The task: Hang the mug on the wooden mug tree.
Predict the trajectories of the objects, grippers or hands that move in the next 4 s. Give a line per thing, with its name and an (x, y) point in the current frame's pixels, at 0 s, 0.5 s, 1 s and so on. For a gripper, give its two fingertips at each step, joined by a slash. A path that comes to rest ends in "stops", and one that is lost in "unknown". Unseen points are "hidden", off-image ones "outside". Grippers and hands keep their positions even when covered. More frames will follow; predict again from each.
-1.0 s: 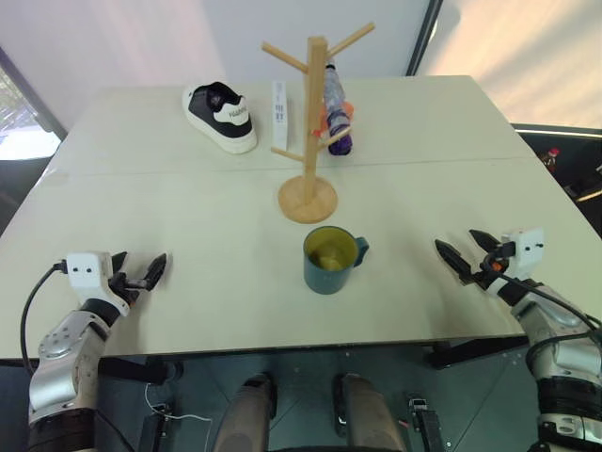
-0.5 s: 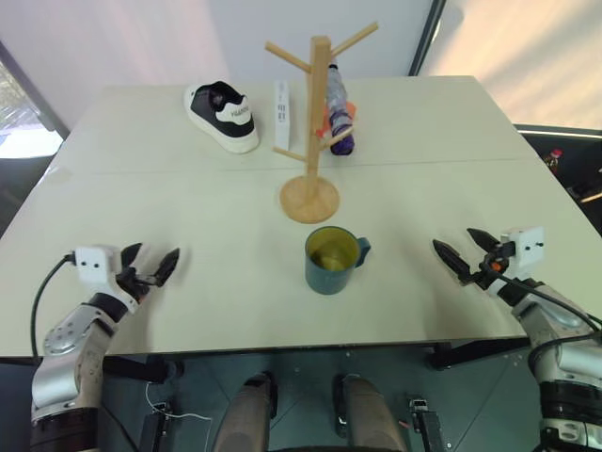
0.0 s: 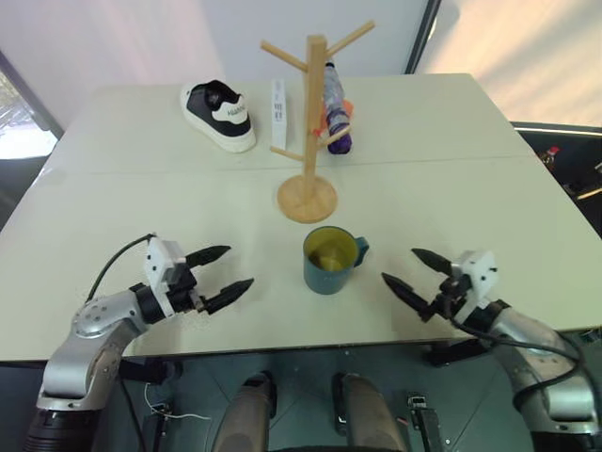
teal mug with green interior: (332, 260) (332, 260) (332, 260) (331, 245) (325, 212) (318, 179) (311, 165) (295, 165) (286, 165)
left gripper: (231, 247)/(254, 279) (255, 255)/(273, 299) (252, 263)/(269, 308) (247, 255)/(264, 298) (236, 225)/(258, 267) (225, 195)/(251, 236) (220, 182)/(248, 220) (217, 180)/(247, 217) (215, 180)/(246, 216)
right gripper: (411, 249)/(381, 273) (391, 240)/(361, 262) (373, 236)/(351, 258) (358, 220)/(350, 234) (347, 178)/(340, 189) (336, 136)/(330, 145) (323, 121)/(319, 128) (315, 122)/(306, 132) (318, 121)/(303, 135)

